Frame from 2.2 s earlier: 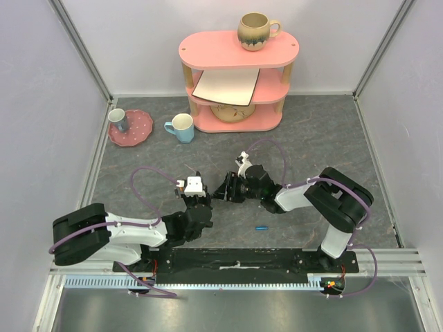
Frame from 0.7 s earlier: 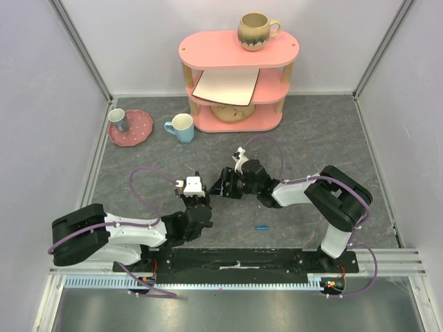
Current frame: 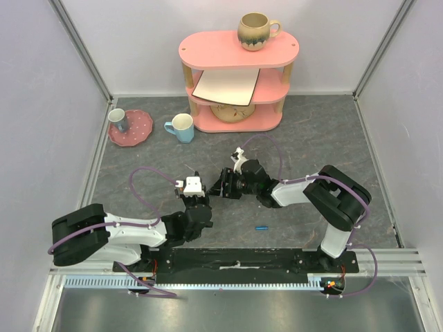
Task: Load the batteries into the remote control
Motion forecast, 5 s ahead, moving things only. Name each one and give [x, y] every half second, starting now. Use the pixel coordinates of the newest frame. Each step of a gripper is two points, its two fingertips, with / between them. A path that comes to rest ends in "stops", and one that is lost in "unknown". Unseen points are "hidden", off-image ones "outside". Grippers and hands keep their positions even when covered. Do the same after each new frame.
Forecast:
robot's right gripper: [208, 194]/[217, 195] [215, 201]/[225, 202] [209, 192]/[218, 194] stops

